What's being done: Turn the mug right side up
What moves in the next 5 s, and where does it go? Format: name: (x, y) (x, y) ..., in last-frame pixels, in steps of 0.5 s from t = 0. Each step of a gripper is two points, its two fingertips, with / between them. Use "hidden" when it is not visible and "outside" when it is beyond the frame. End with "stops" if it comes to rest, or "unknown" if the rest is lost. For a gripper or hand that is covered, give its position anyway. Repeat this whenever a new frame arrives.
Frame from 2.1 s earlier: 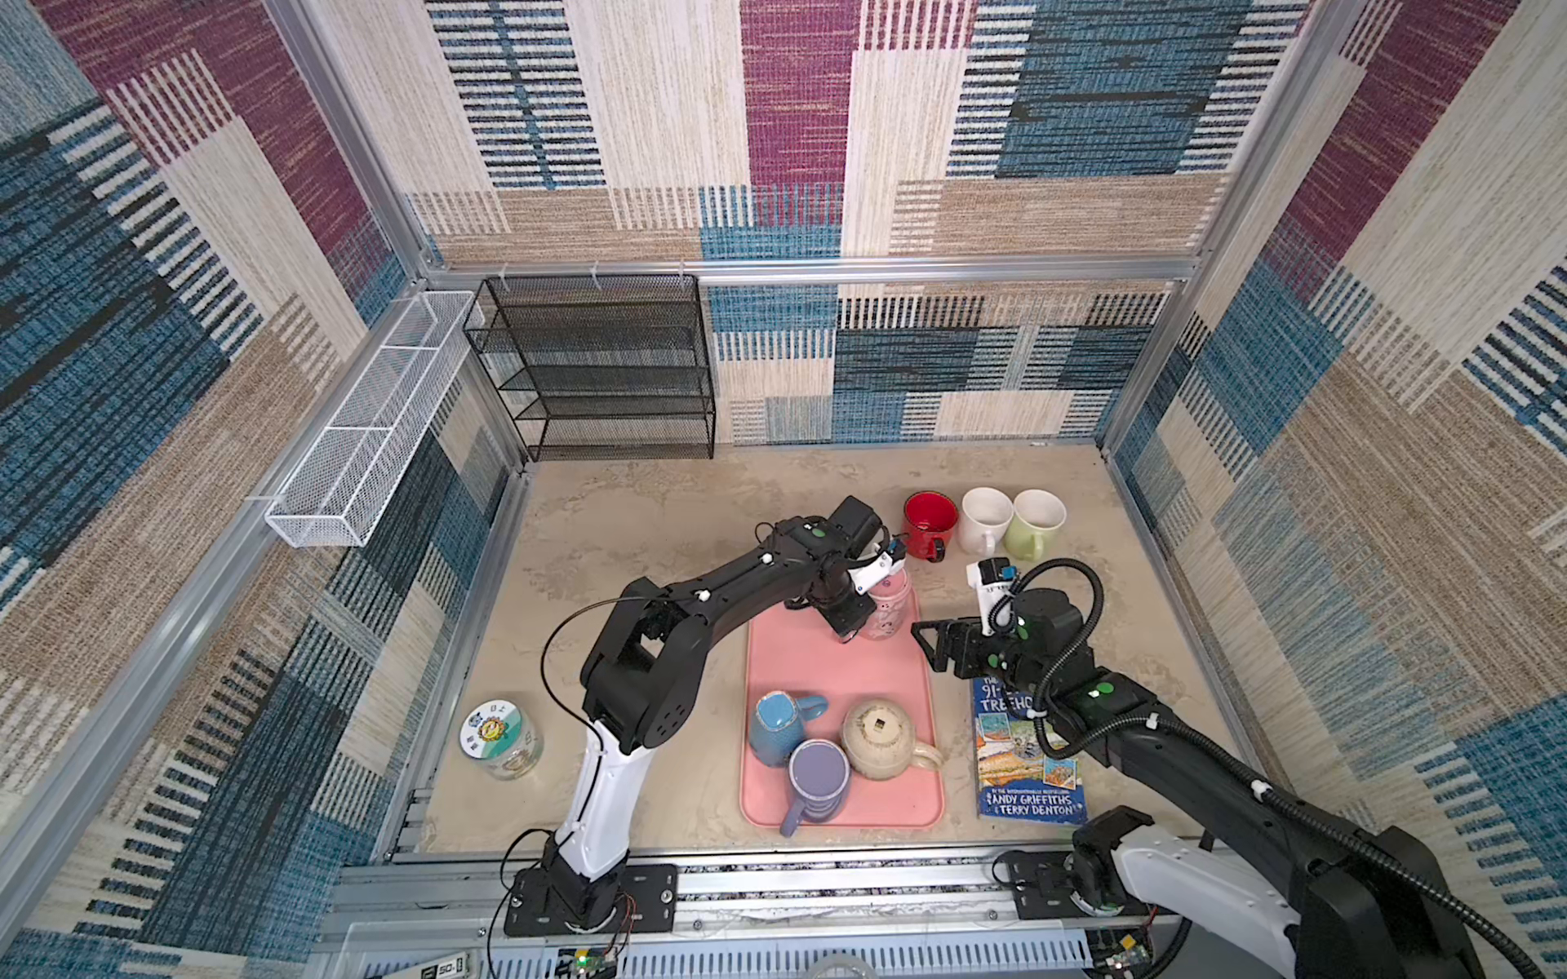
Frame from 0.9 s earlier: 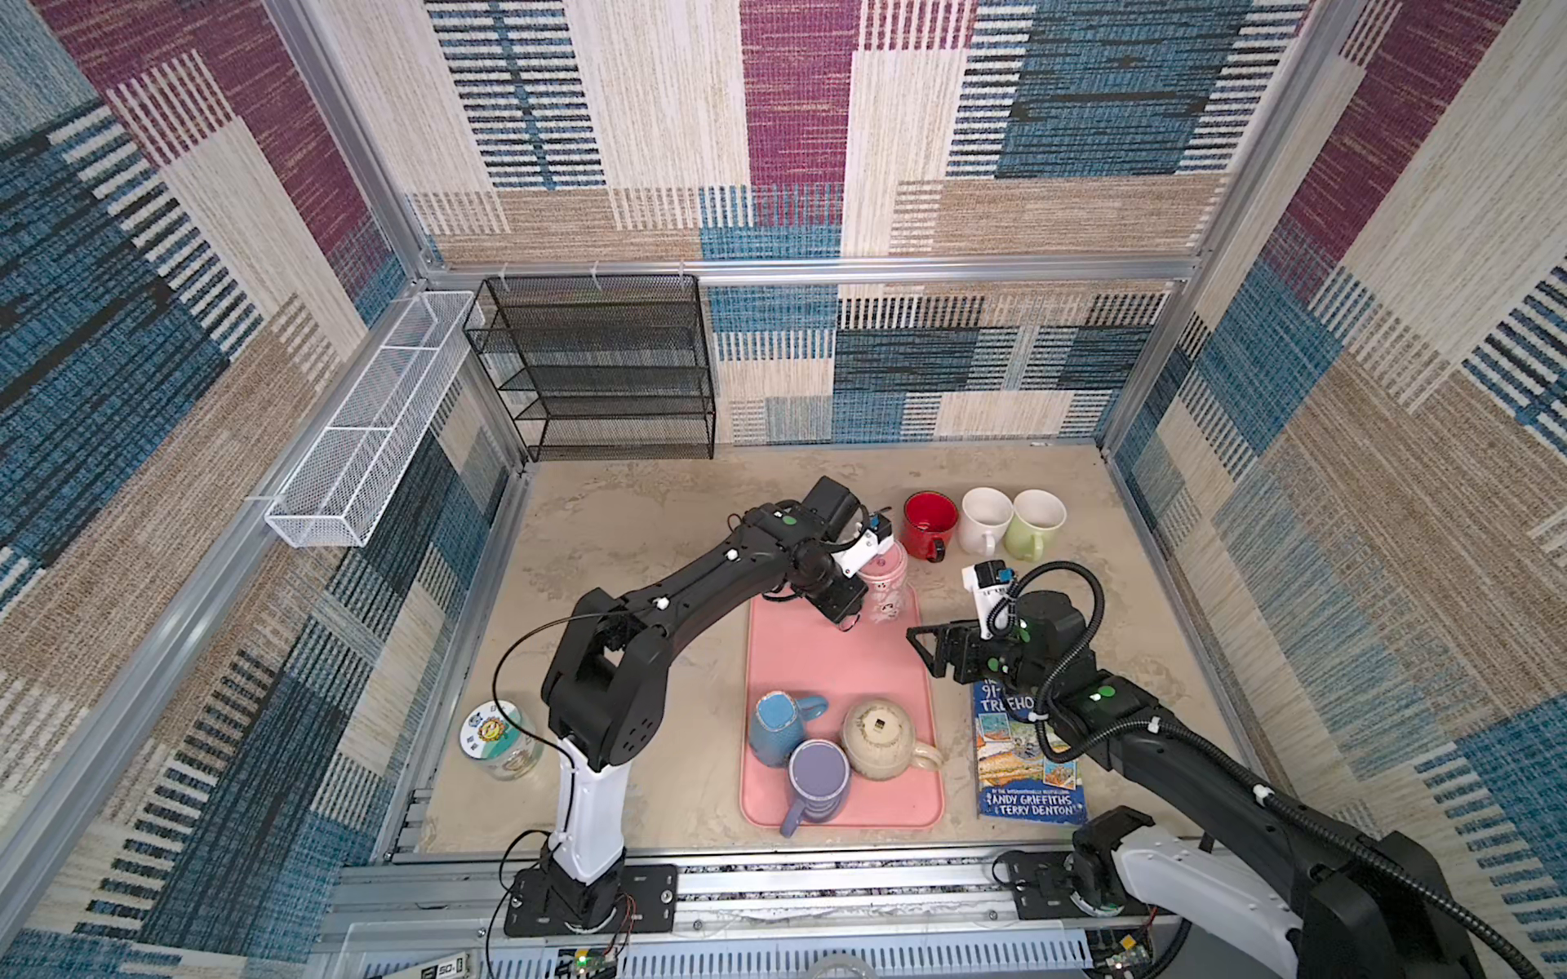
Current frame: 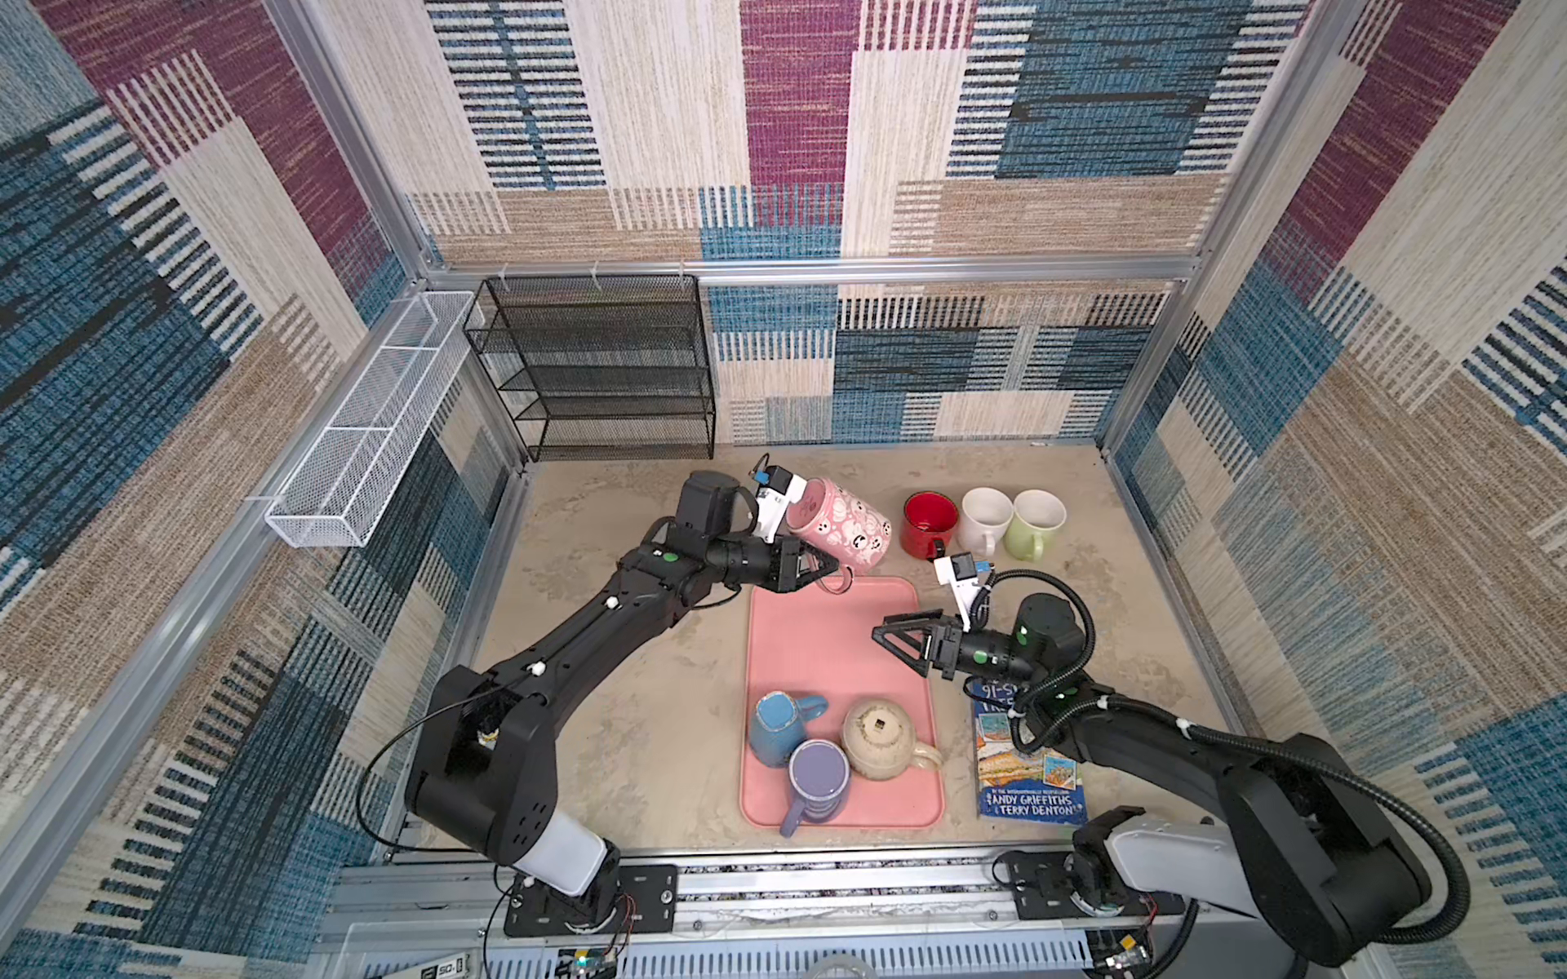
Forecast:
pink patterned mug: (837, 526) (841, 506) (842, 500) (824, 496) (812, 511) (832, 552) (855, 580) stops
robot's left gripper: (829, 562)/(835, 563) (837, 544)/(841, 544) (840, 536)/(844, 536) (841, 533)/(843, 534) (843, 536)/(845, 536) (847, 593)/(849, 594) (884, 628)/(887, 628) (879, 626)/(889, 629) (860, 624)/(878, 628) (849, 618)/(875, 623) (791, 612)/(820, 617)
robot's right gripper: (875, 632)/(884, 623) (867, 584)/(864, 578) (855, 557)/(850, 555) (842, 543)/(838, 548) (845, 548)/(841, 552) (880, 562)/(882, 558) (917, 561)/(924, 555) (915, 556)/(925, 550) (916, 545)/(937, 543) (919, 559)/(947, 563) (879, 604)/(898, 602)

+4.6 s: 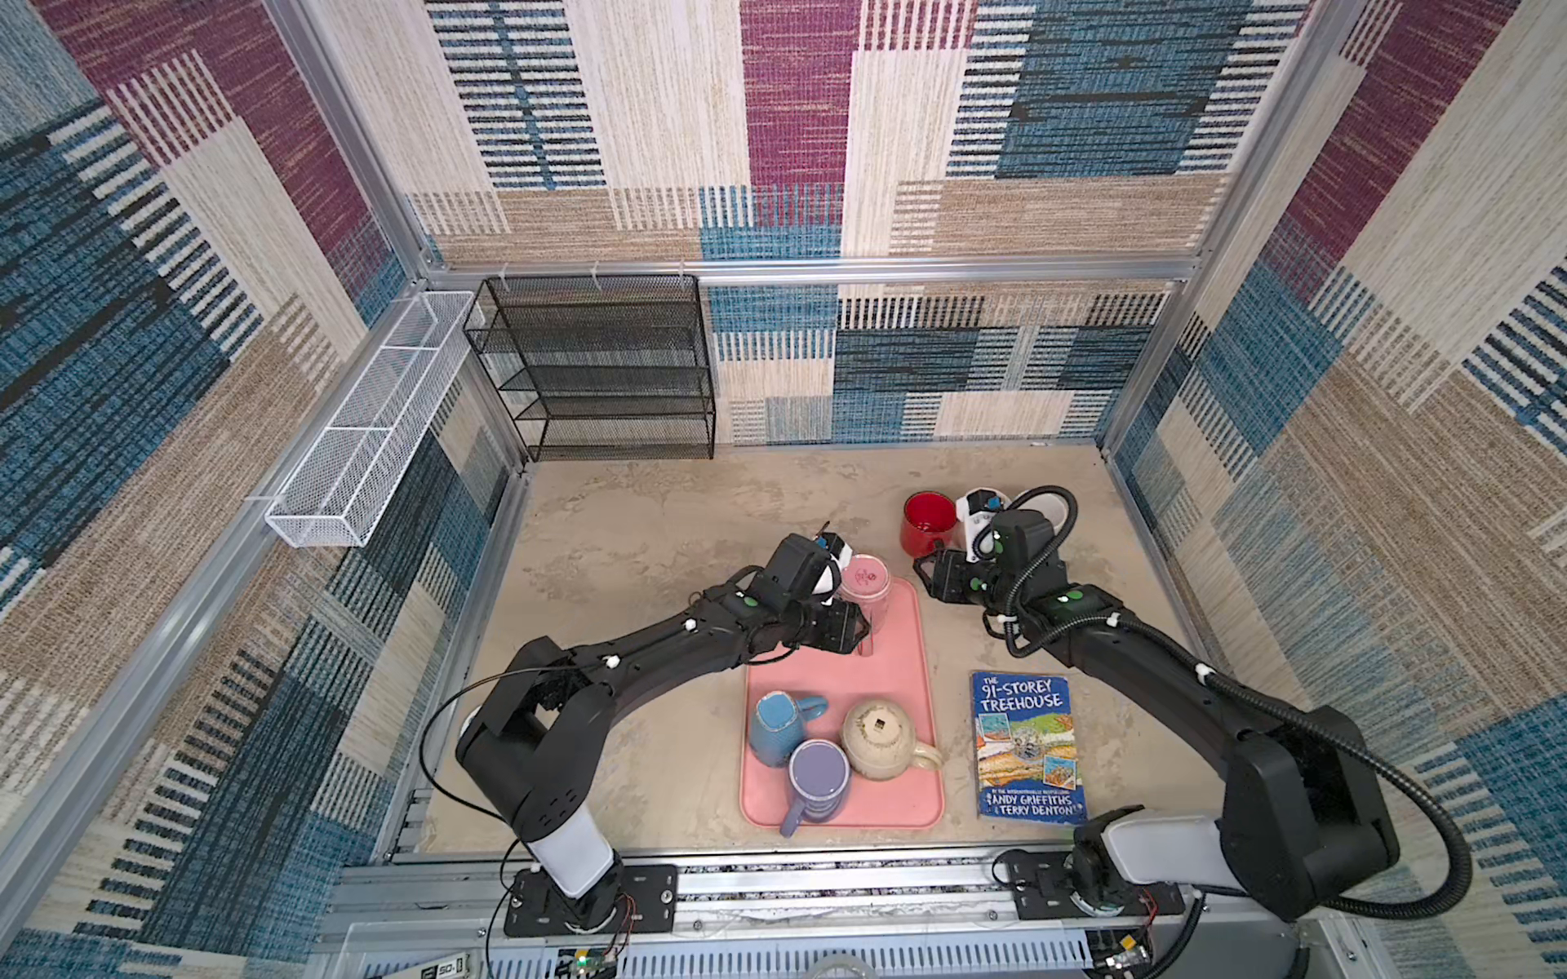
pink patterned mug: (862, 592) (850, 591) (836, 594) (842, 590) (845, 594) (841, 597) (838, 597) (830, 590) (830, 568) (846, 536) (859, 512)
robot's left gripper: (840, 623)/(867, 628) (783, 609)/(812, 614) (771, 617)/(802, 625) (805, 618)/(835, 629) (814, 613)/(840, 623) (813, 612)/(830, 619) (815, 615)/(822, 618) (802, 613)/(812, 618) (800, 598)/(811, 603) (828, 574)/(837, 577) (852, 551)/(858, 552)
robot's right gripper: (913, 564)/(939, 566) (871, 610)/(890, 608) (831, 624)/(850, 620) (875, 609)/(906, 605) (915, 605)/(946, 604) (914, 601)/(945, 599) (913, 599)/(945, 596) (911, 599)/(941, 597) (902, 623)/(929, 619) (895, 628)/(908, 616) (903, 597)/(905, 585)

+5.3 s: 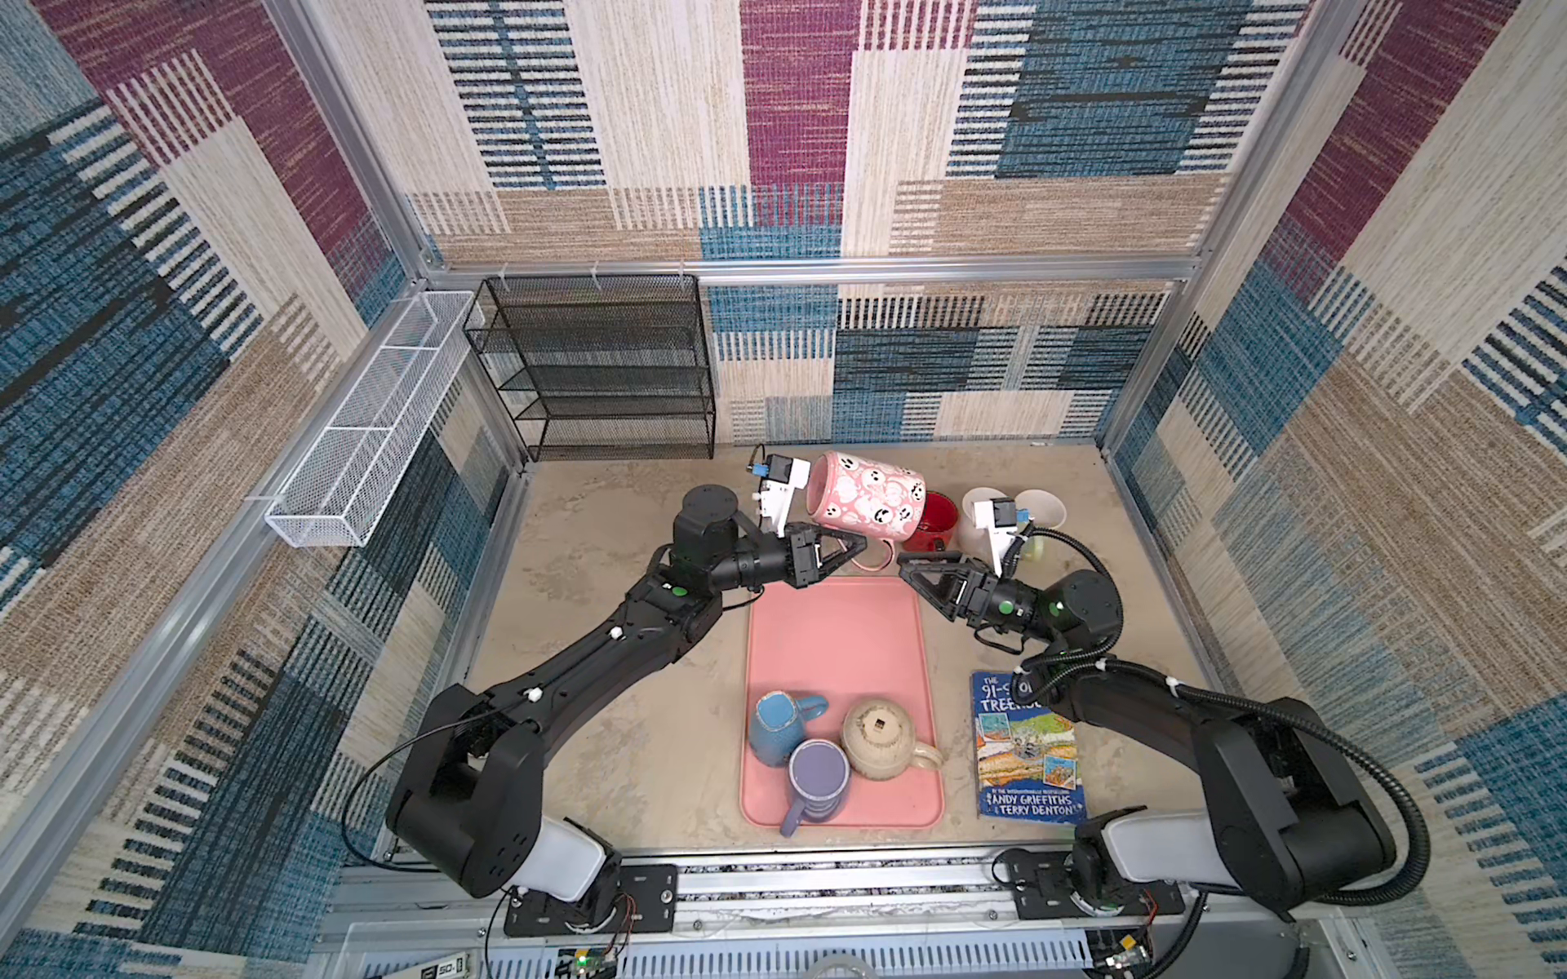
pink patterned mug: (867, 499) (870, 492) (869, 489) (864, 488) (864, 491) (863, 494) (866, 503) (864, 519) stops
robot's left gripper: (860, 541)/(865, 542) (865, 531)/(869, 532) (867, 531)/(871, 532) (865, 535)/(869, 536) (867, 537)/(871, 538) (863, 557)/(872, 562) (840, 559)/(857, 567) (800, 557)/(824, 569) (749, 582)/(781, 594) (702, 592)/(747, 607) (683, 598)/(730, 611)
robot's right gripper: (902, 569)/(899, 558) (904, 543)/(897, 536) (888, 527)/(882, 524) (877, 528)/(873, 527) (876, 530)/(873, 530) (884, 533)/(882, 532) (890, 538)/(890, 535) (894, 567)/(899, 565) (876, 564)/(885, 562) (872, 544)/(882, 543) (876, 538)/(887, 536)

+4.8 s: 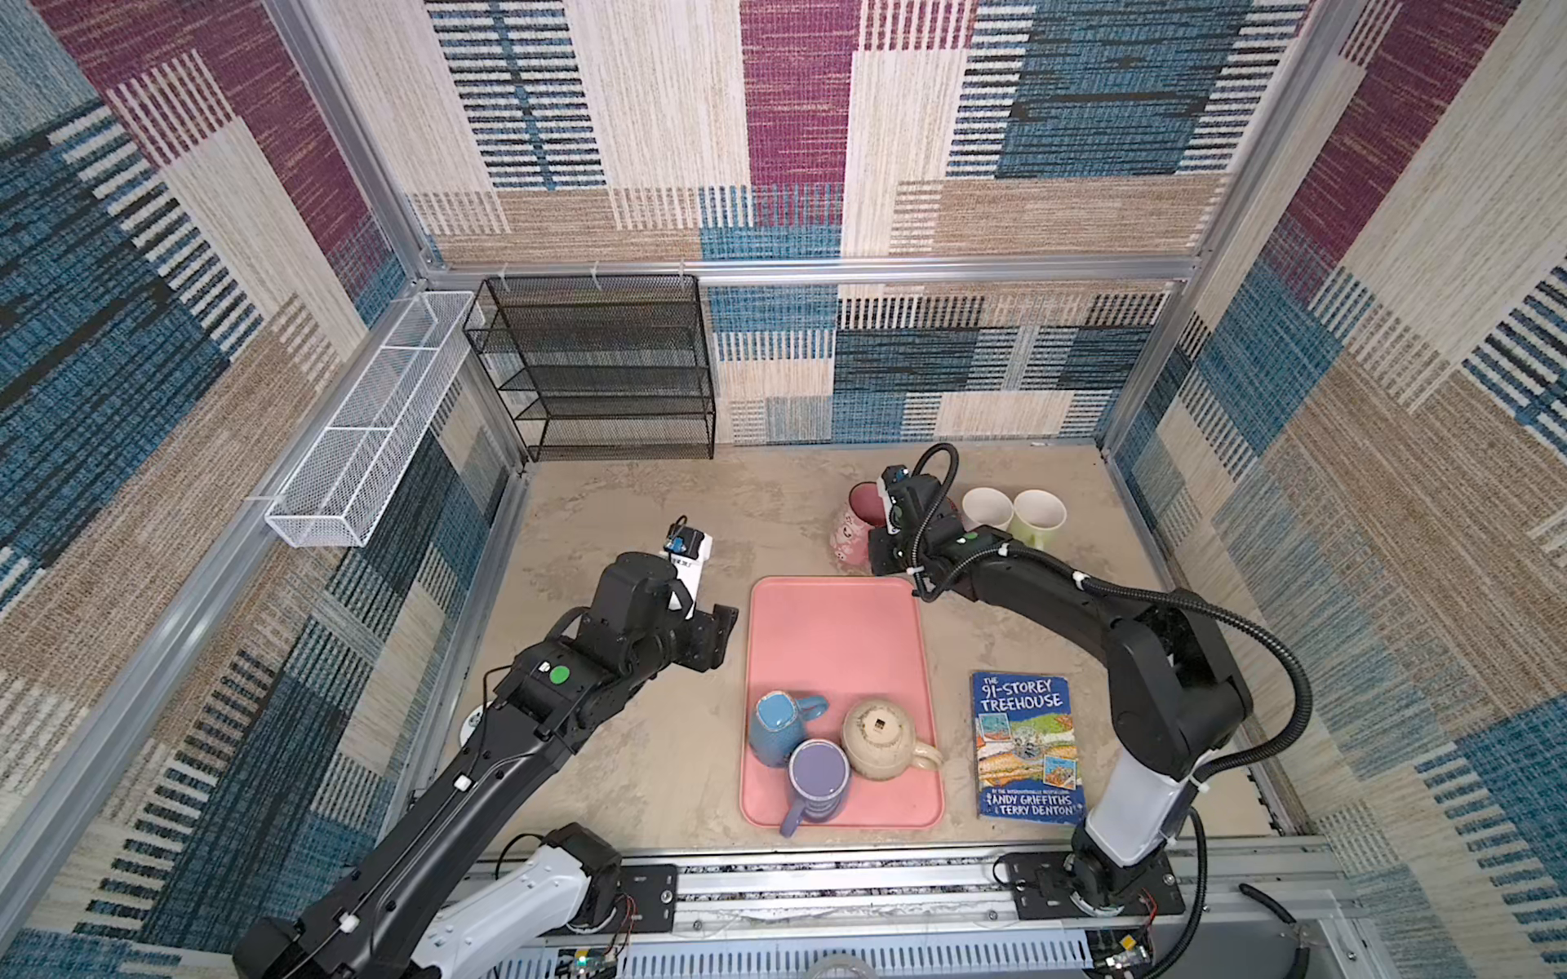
blue flower mug: (781, 724) (781, 724) (781, 724) (781, 724) (781, 724) (781, 724) (781, 724) (783, 721) (786, 717) (790, 702) (795, 670)
robot's left gripper: (688, 600)/(735, 614) (680, 598)/(727, 610) (679, 598)/(726, 610) (680, 598)/(728, 608) (660, 592)/(710, 593) (672, 603)/(722, 606) (706, 685)/(751, 697) (723, 726)/(765, 741) (751, 734)/(788, 748) (770, 723)/(791, 730) (778, 677)/(798, 682)
robot's right gripper: (874, 541)/(885, 540) (876, 538)/(887, 536) (876, 536)/(887, 534) (877, 536)/(888, 534) (869, 531)/(900, 525) (846, 574)/(888, 555) (841, 635)/(880, 609) (841, 639)/(881, 613) (836, 642)/(874, 618) (823, 646)/(860, 623) (825, 645)/(862, 623)

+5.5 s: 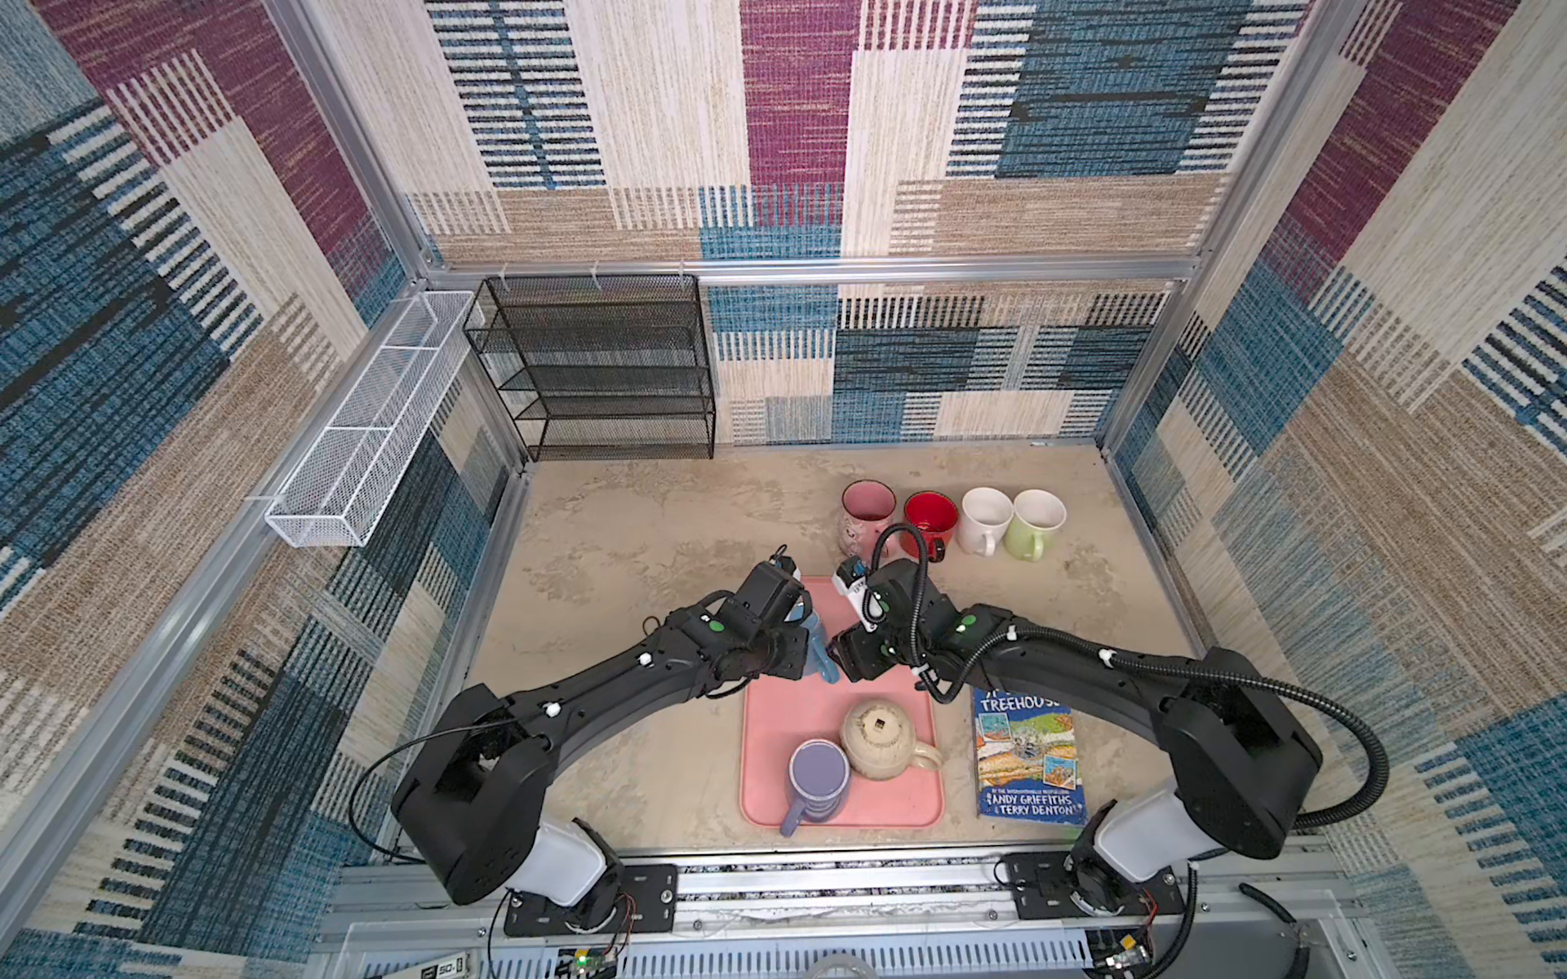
blue flower mug: (801, 636) (801, 636) (799, 630) (796, 628) (797, 626) (801, 617) (802, 592) (802, 567) (804, 550) stops
robot's left gripper: (783, 647)/(801, 650) (763, 633)/(796, 638) (736, 646)/(775, 651) (730, 654)/(769, 659) (727, 658)/(766, 663) (725, 661)/(764, 664) (738, 656)/(771, 657) (780, 621)/(801, 627) (807, 589)/(818, 600) stops
robot's right gripper: (828, 651)/(865, 629) (821, 640)/(853, 623) (812, 650)/(840, 635) (805, 647)/(828, 633) (808, 646)/(821, 638) (813, 642)/(821, 637) (817, 615)/(824, 610) (820, 580)/(826, 576) stops

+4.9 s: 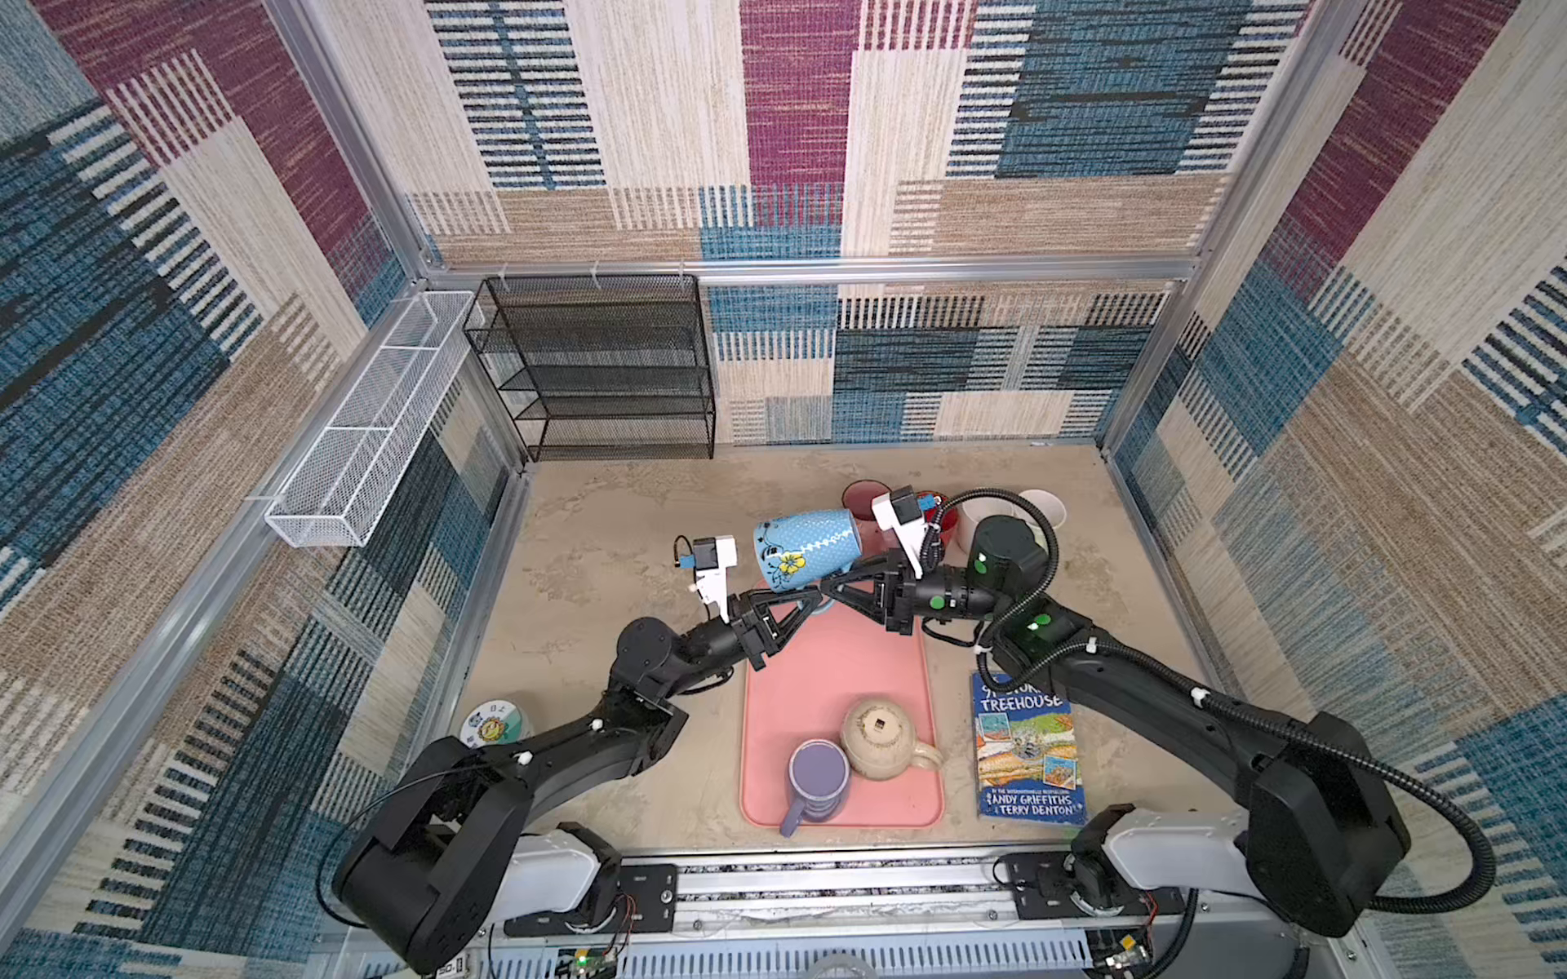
blue flower mug: (806, 551) (791, 543) (777, 534) (777, 524) (788, 522) (799, 520) (806, 522) stops
robot's left gripper: (816, 590)/(817, 592) (801, 589)/(804, 592) (776, 579)/(783, 579) (765, 563)/(774, 564) (772, 542)/(781, 545) (781, 540)/(789, 543) (788, 545)/(796, 548) (788, 554)/(796, 557) (787, 552)/(800, 557) (785, 539)/(804, 547) (776, 530)/(798, 539)
robot's right gripper: (820, 589)/(821, 584) (819, 605)/(824, 588) (834, 616)/(849, 596) (858, 607)/(887, 591) (867, 612)/(898, 598) (867, 614)/(899, 600) (866, 618)/(899, 605) (866, 619)/(898, 606) (866, 619)/(899, 606) (869, 618)/(905, 603) (857, 675)/(900, 654)

